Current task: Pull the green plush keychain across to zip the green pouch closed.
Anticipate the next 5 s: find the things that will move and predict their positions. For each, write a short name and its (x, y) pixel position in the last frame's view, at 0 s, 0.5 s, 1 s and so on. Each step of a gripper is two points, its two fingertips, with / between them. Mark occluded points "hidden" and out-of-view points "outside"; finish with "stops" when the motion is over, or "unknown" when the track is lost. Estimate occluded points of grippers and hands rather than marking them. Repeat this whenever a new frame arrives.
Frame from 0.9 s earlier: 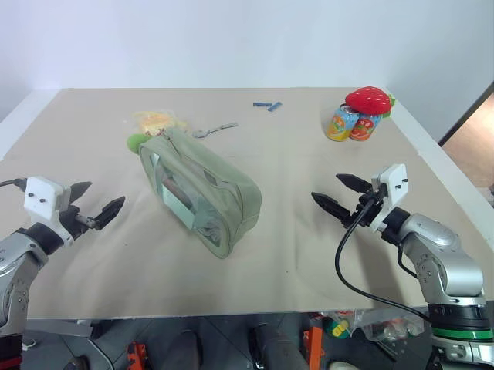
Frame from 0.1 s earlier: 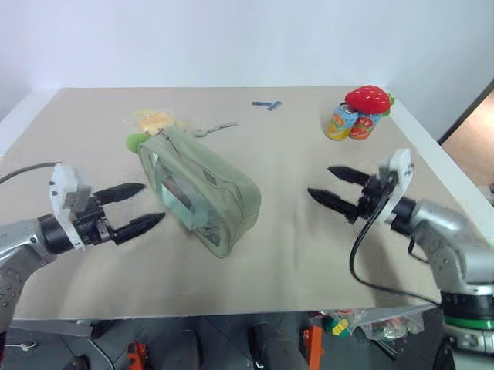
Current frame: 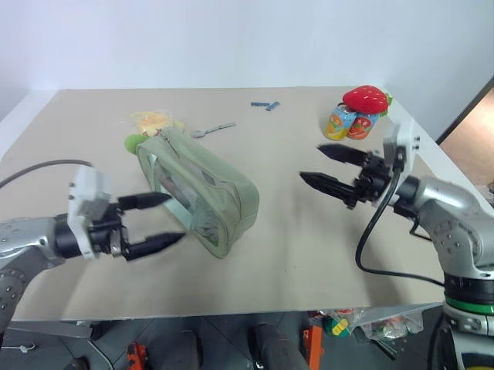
green zippered pouch: (201, 190) (201, 190) (198, 190) (214, 177) (225, 170) (224, 170) (224, 170) (227, 173) (229, 177) stops
green plush keychain: (140, 143) (140, 143) (137, 144) (150, 146) (160, 146) (159, 146) (159, 148) hidden (159, 177) stops
left gripper: (172, 197)/(186, 234) (203, 210)/(211, 252) (202, 207)/(212, 249) (206, 208)/(217, 249) (209, 202)/(222, 241) (207, 177)/(224, 214) (209, 175)/(226, 211) (209, 177)/(226, 213) (199, 168)/(219, 201) (155, 170)/(182, 189) (153, 178)/(159, 183)
right gripper: (316, 147)/(299, 173) (259, 169)/(245, 196) (249, 189)/(242, 197) (269, 159)/(265, 173) (286, 112)/(279, 139) (285, 135)/(269, 165) (276, 162)/(264, 179) (279, 162)/(272, 172) (284, 162)/(279, 170) stops

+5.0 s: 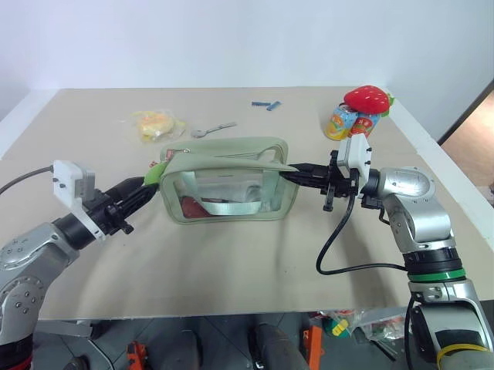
green zippered pouch: (230, 180) (230, 180) (230, 180) (230, 180) (231, 179) (235, 179) (239, 179) (243, 180) stops
green plush keychain: (157, 175) (164, 123) (208, 142) (215, 146) (214, 145) (218, 141) (224, 137) (230, 133) hidden hidden hidden
left gripper: (153, 178)/(159, 183) (157, 124)/(161, 126) (206, 148)/(213, 158) (163, 170)/(181, 187) (170, 174)/(178, 180) (178, 174)/(183, 176) (183, 174)/(187, 176) (188, 174)/(191, 176) stops
right gripper: (284, 166)/(279, 173) (286, 166)/(281, 173) (285, 167)/(280, 175) (286, 167)/(281, 175) (286, 166)/(277, 181) (271, 157)/(263, 171) (253, 145)/(247, 157) (235, 134)/(230, 143) (267, 138)/(262, 146) (287, 158)/(283, 164) (301, 176)/(298, 181)

